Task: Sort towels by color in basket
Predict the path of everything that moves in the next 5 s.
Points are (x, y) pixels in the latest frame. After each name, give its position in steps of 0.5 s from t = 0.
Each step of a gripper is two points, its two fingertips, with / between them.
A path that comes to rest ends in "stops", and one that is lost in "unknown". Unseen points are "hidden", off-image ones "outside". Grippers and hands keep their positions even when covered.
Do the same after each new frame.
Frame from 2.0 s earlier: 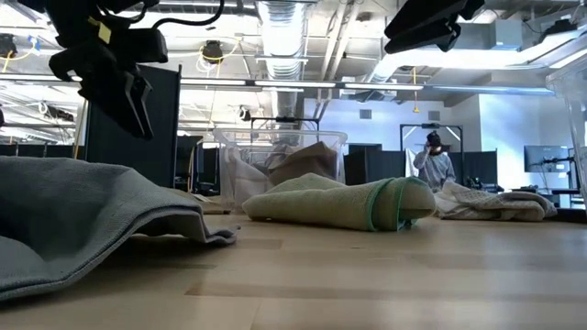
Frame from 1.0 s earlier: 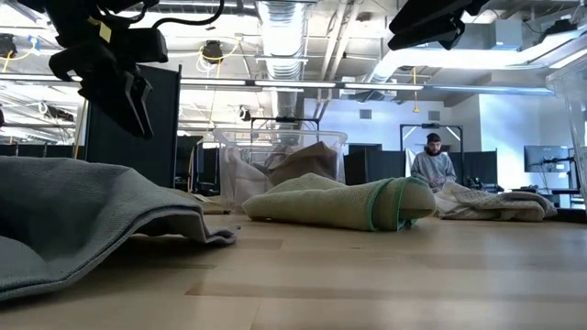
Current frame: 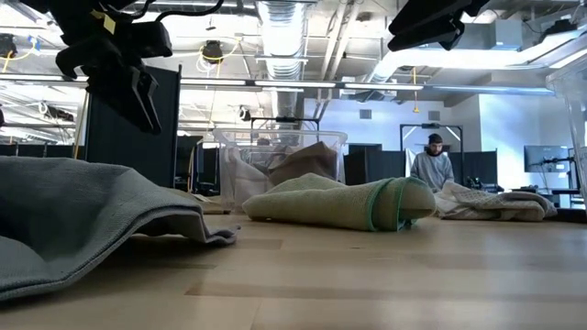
robot's left gripper: (158, 131)/(150, 130) (158, 131)/(150, 130) (158, 131)/(150, 130) (124, 134)/(105, 126) (121, 131)/(99, 122) (136, 125)/(117, 117) (141, 125)/(123, 119) stops
robot's right gripper: (391, 31)/(389, 47) (390, 31)/(389, 47) (390, 31)/(389, 47) (394, 27)/(392, 44) (393, 28)/(391, 45) (392, 28)/(391, 44) (390, 21)/(389, 39) (390, 20)/(389, 39) (393, 18)/(392, 37) (401, 22)/(397, 41) (401, 61)/(397, 75)

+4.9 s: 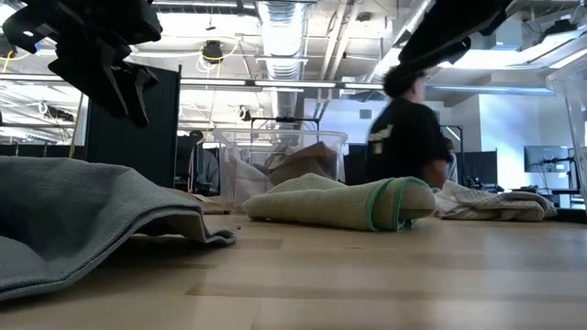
robot's left gripper: (142, 124)/(125, 117) (147, 121)/(130, 114) (147, 121)/(129, 114) (147, 120)/(130, 114) (150, 120)/(133, 114) (102, 130)/(68, 115) (68, 108)/(14, 84) (56, 96)/outside (39, 131)/outside (27, 168)/outside (26, 215)/outside
robot's right gripper: (400, 61)/(396, 75) (402, 60)/(397, 74) (402, 60)/(397, 74) (401, 60)/(397, 73) (400, 58)/(396, 72) (400, 58)/(395, 72) (396, 52)/(392, 67) stops

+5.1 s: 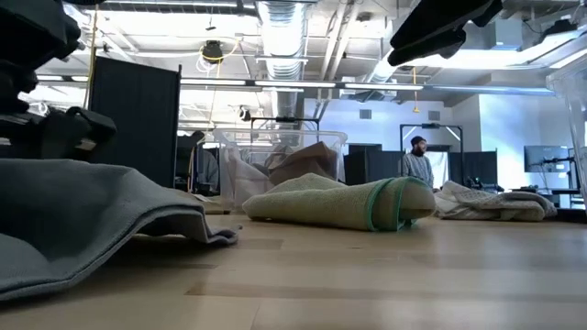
gray towel: (74, 221) (99, 210) (124, 200) (160, 139) (139, 144) (125, 143) (132, 140) (170, 151) (261, 167) (350, 150) (398, 98)
robot's left gripper: (33, 216)/outside (20, 266)/outside (156, 175)/(156, 175) (284, 67)/(283, 67) (281, 65)/(281, 65) (290, 47)/(289, 47) (289, 47)/(286, 47) outside (178, 66)/(151, 65) (164, 84)/(139, 83) (160, 89)/(135, 88)
robot's right gripper: (394, 46)/(389, 62) (413, 24)/(404, 46) (438, 2)/(422, 31) (381, 89)/(373, 106) (265, 84)/(272, 105) (219, 76)/(231, 98) (215, 86)/(220, 92) (241, 78)/(242, 79) (383, 45)/(381, 48) outside outside

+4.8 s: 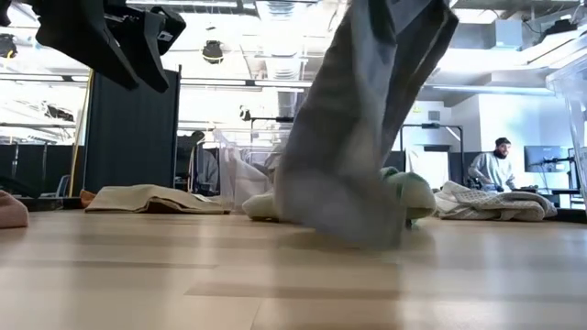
gray towel: (360, 124) (456, 59) hidden hidden hidden hidden (539, 20) (449, 39) (401, 52) (415, 55) (428, 58)
robot's left gripper: (161, 87)/(136, 87) (160, 89)/(135, 88) (161, 88)/(136, 86) (161, 88)/(136, 86) (157, 93)/(132, 91) (152, 97)/(127, 95) (154, 96)/(130, 94) (165, 89)/(142, 88) (167, 86)/(144, 85) (167, 87)/(144, 86) (158, 112)/(135, 113)

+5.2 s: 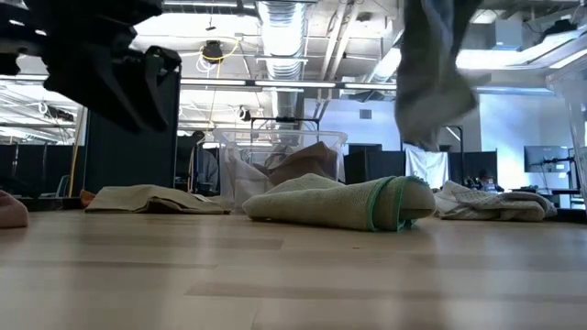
gray towel: (434, 60) (377, 36) (445, 41) (563, 66) (567, 110) (556, 131) (558, 124) (560, 117) stops
robot's left gripper: (161, 128)/(139, 130) (166, 126)/(145, 129) (166, 126)/(144, 129) (171, 121)/(150, 123) (178, 123)/(160, 125) (198, 114)/(182, 115) (206, 107)/(191, 108) (204, 110)/(188, 111) (201, 108)/(184, 108) (264, 69)/(251, 66) (424, 100)/(429, 98)

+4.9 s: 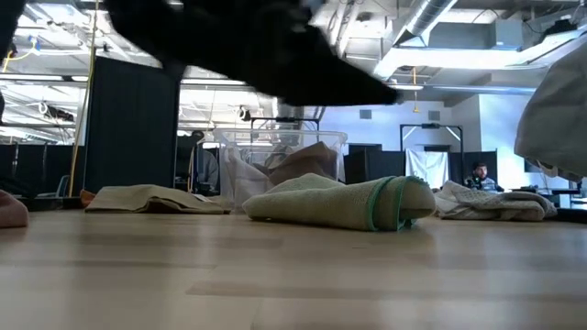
gray towel: (560, 115) (560, 115) (567, 112) (566, 110) (564, 108) (560, 96) (555, 65) (556, 58) (554, 55) (559, 42) hidden
robot's left gripper: (396, 99)/(396, 99) (516, 133)/(531, 119) (539, 137)/(564, 129) (539, 130)/(572, 121) (566, 123)/(567, 123) (543, 74)/(543, 73) (546, 29)/(547, 29) outside outside (542, 19)/(556, 13) (405, 121)/(392, 121)
robot's right gripper: outside outside outside outside outside outside outside/(561, 19) (579, 23)/(553, 42) (585, 24)/(585, 25) outside outside

